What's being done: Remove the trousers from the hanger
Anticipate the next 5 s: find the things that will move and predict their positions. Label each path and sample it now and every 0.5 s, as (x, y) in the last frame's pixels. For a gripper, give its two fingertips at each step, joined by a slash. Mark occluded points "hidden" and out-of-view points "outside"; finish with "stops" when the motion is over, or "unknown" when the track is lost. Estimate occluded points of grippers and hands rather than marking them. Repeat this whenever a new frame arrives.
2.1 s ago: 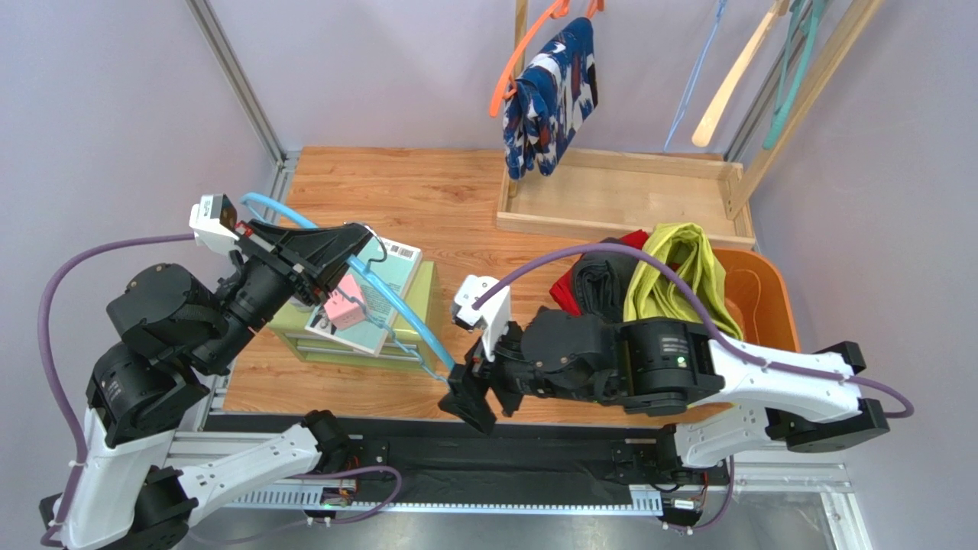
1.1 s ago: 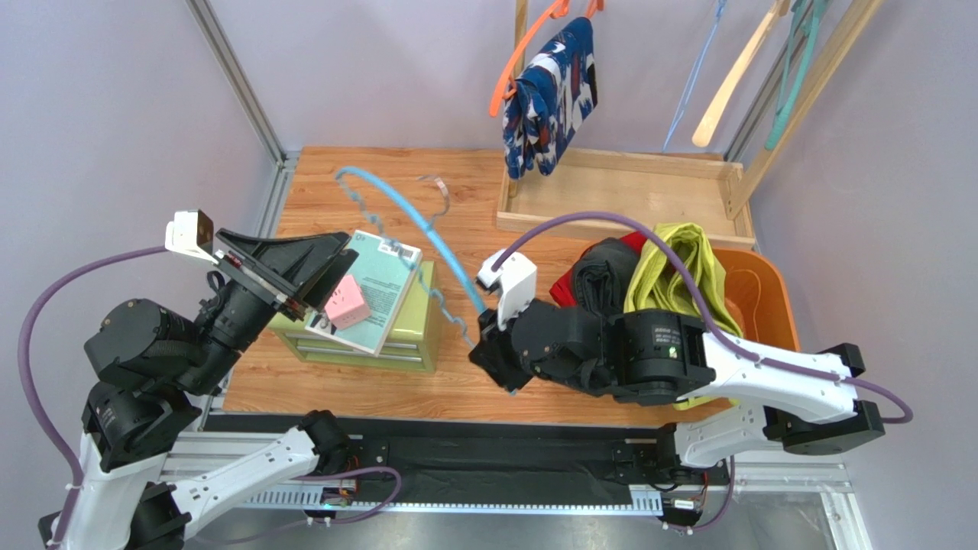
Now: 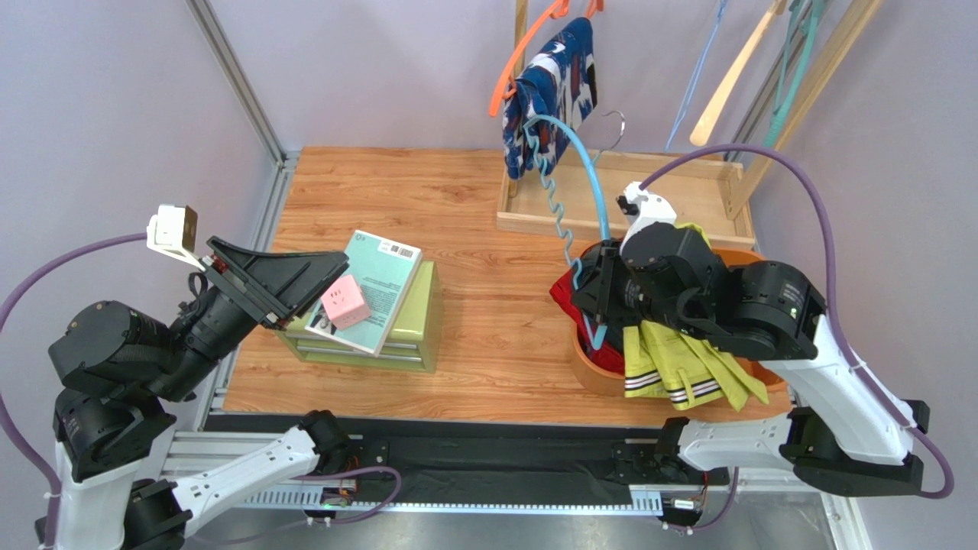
light blue plastic hanger: (575, 214) (638, 150) (645, 85) (651, 68) (657, 62) (657, 61) (660, 62) (656, 60) (656, 68) (655, 86) (645, 131)
robot's left gripper: (348, 260)/(348, 252) (362, 261)/(364, 254) (366, 273)/(369, 267) (369, 283)/(372, 277) (369, 284)/(372, 279) (380, 285)/(383, 279) (392, 286)/(397, 281) (404, 286)/(409, 281) (404, 283)/(409, 278) (422, 280)/(428, 275) (438, 265)/(444, 262)
robot's right gripper: (577, 298)/(582, 298) (616, 226)/(621, 226) (622, 164)/(627, 164) (625, 123)/(630, 125) (629, 107)/(633, 109) (627, 104)/(630, 106) (631, 109)/(634, 111) (624, 103)/(628, 106) (616, 96)/(631, 111) (634, 102)/(636, 104) (643, 140)/(646, 141)

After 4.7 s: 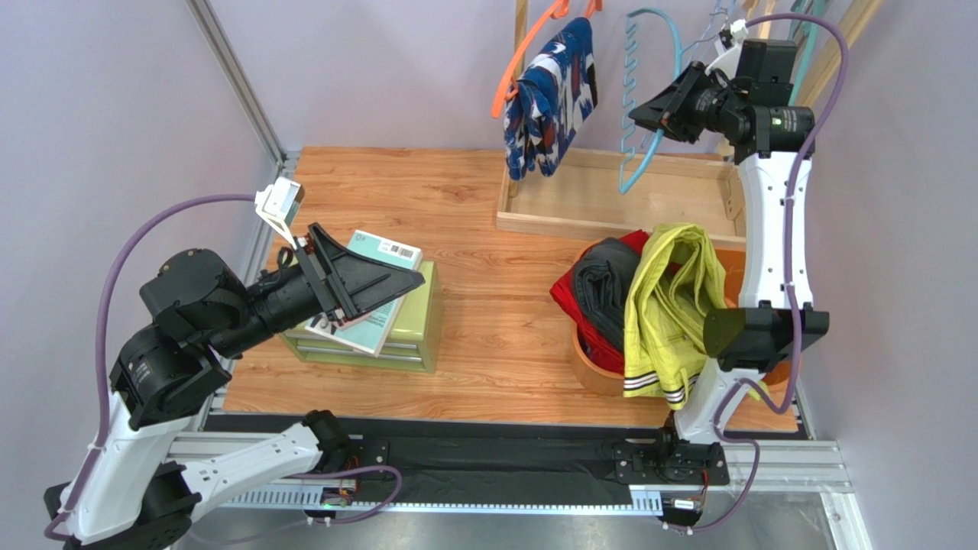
light blue plastic hanger: (654, 95) (636, 164) (576, 271) (530, 292) (493, 315) (463, 317) (446, 324) (430, 322) (426, 307) (502, 257) (639, 191)
robot's left gripper: (421, 279)/(426, 275) (519, 200)/(522, 194) (545, 223)/(554, 205) (494, 262)/(503, 238) (499, 237)/(499, 237) (451, 240)/(451, 240) (443, 241)/(443, 241) (422, 237)/(422, 237) (416, 231)/(416, 231) (433, 238)/(428, 215) (416, 229)/(417, 217)
robot's right gripper: (636, 116)/(638, 118) (625, 213)/(628, 213) (575, 324)/(578, 323) (539, 330)/(543, 328) (506, 368)/(509, 364) (527, 376)/(548, 347) (524, 397)/(545, 360) (544, 391)/(562, 343) (486, 393)/(493, 378) (550, 352)/(553, 350) (639, 285)/(643, 285)

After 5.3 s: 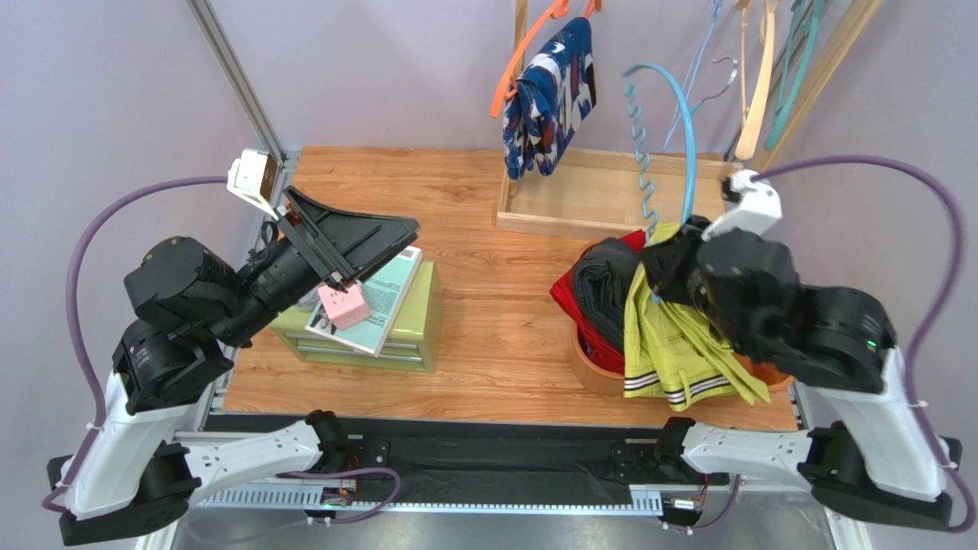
light blue plastic hanger: (666, 168) (645, 86) (651, 62) (686, 57) (709, 63) (714, 66) (706, 69) stops
robot's left gripper: (418, 231)/(421, 221) (410, 254)/(411, 247) (412, 260)/(413, 258) (425, 257)/(429, 255) (442, 259)/(448, 256) (451, 259)/(457, 256) (454, 222)/(470, 228) (480, 119)/(510, 129) (503, 93)/(525, 100) (484, 72)/(512, 84) (498, 78)/(522, 91)
robot's right gripper: (644, 253)/(649, 254) (637, 147)/(641, 148) (646, 121)/(649, 123) (673, 105)/(676, 108) (705, 117)/(708, 118) (698, 126)/(702, 127) (678, 140)/(704, 153) (684, 178)/(724, 198) (675, 242)/(715, 249) (669, 243)/(707, 250) (668, 253)/(706, 256)

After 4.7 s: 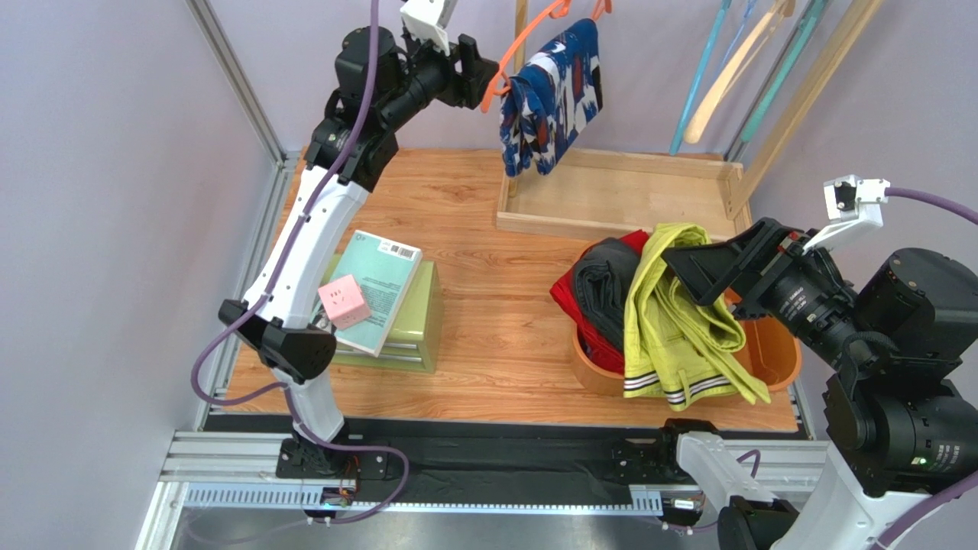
orange plastic hanger: (542, 44) (549, 41) (570, 37) (621, 34) (622, 25) (611, 18) (600, 44) (551, 85) (514, 106) (456, 226) (406, 365)
blue patterned trousers: (550, 98) (553, 99) (567, 111) (618, 115) (618, 107) (606, 100) (604, 126) (566, 167) (528, 198) (457, 326) (389, 452)
robot's left gripper: (468, 53)/(497, 66) (514, 98)/(523, 102) (527, 94)/(529, 95) (575, 77)/(577, 77) (572, 24)/(574, 23) (552, 8)/(553, 6) (549, 47)/(550, 45) (514, 100)/(517, 98) (476, 103)/(478, 103) (378, 192)/(379, 193) (358, 291)/(357, 294)
robot's right gripper: (667, 249)/(706, 254) (671, 255)/(710, 256) (670, 258)/(709, 258) (668, 265)/(707, 264) (664, 268)/(703, 268) (662, 271)/(700, 272) (660, 275)/(698, 276) (658, 277)/(696, 277) (654, 279)/(694, 275) (631, 262)/(657, 260) (523, 290)/(526, 275)

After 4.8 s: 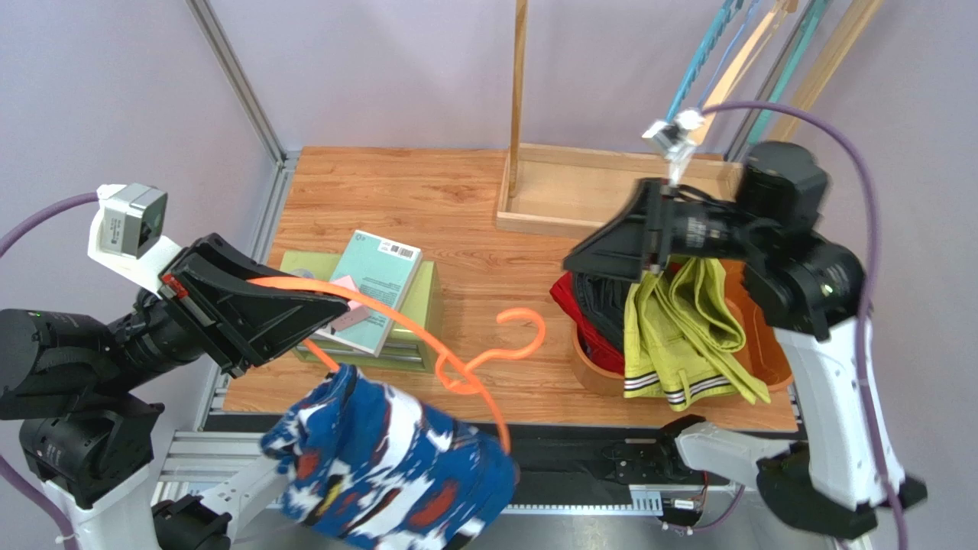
orange plastic hanger: (410, 362) (397, 372) (406, 383) (411, 389) (469, 379) (487, 316) (461, 281) (450, 277) (449, 264) (443, 238) (436, 219)
blue patterned trousers: (390, 461) (388, 430) (372, 462) (392, 450) (450, 443) (483, 375) (454, 345) (439, 339) (443, 328) (450, 315) (451, 299)
robot's left gripper: (349, 288)/(348, 292) (361, 289)/(359, 292) (388, 293)/(386, 296) (397, 293)/(394, 295) (379, 251)/(386, 261) (371, 307)/(376, 330) (415, 310)/(417, 334) (452, 313)/(458, 330) (465, 310)/(465, 310) (465, 264)/(465, 264) (466, 218)/(466, 218)
robot's right gripper: (563, 263)/(571, 252) (525, 325)/(515, 303) (433, 383)/(419, 367) (404, 415)/(404, 415) (448, 359)/(448, 359) (471, 277)/(472, 277) (449, 236)/(450, 236) (437, 231)/(438, 231) (439, 215)/(443, 220) (514, 241)/(544, 243) (485, 378)/(516, 315)

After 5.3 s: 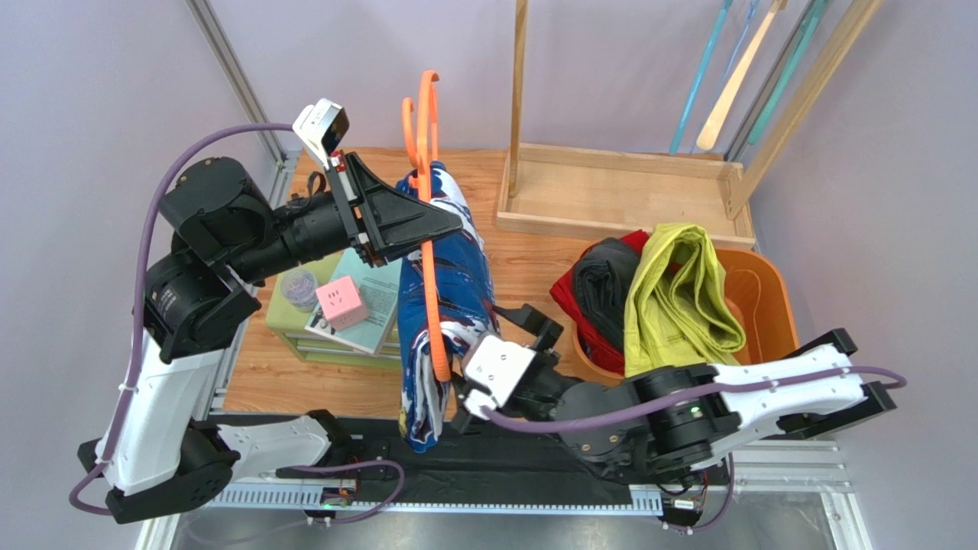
orange plastic hanger: (429, 223) (411, 228) (404, 234) (401, 257) (401, 275) (425, 265) (438, 260) (436, 259) (434, 258) (426, 265) (404, 267)
blue patterned trousers: (445, 301) (437, 298) (431, 298) (475, 224) (641, 149) (761, 194) (804, 219) (784, 247) (706, 290) (673, 291) (676, 296)
robot's left gripper: (458, 220)/(458, 220) (440, 227)/(440, 227) (432, 232)/(432, 232) (418, 262)/(418, 262) (424, 281)/(424, 281) (449, 265)/(449, 265) (462, 263)/(462, 263) (455, 263)/(455, 263) (457, 265)/(457, 265) (449, 273)/(449, 273) (430, 280)/(430, 280)
robot's right gripper: (454, 372)/(493, 310) (450, 325)/(496, 277) (449, 293)/(455, 287) (491, 227)/(499, 224) (689, 90)/(697, 90) (879, 151)/(885, 151) (888, 179)/(896, 179) (927, 166)/(935, 167) (698, 273)/(704, 272) (647, 294)/(653, 292) (654, 256)/(660, 256)

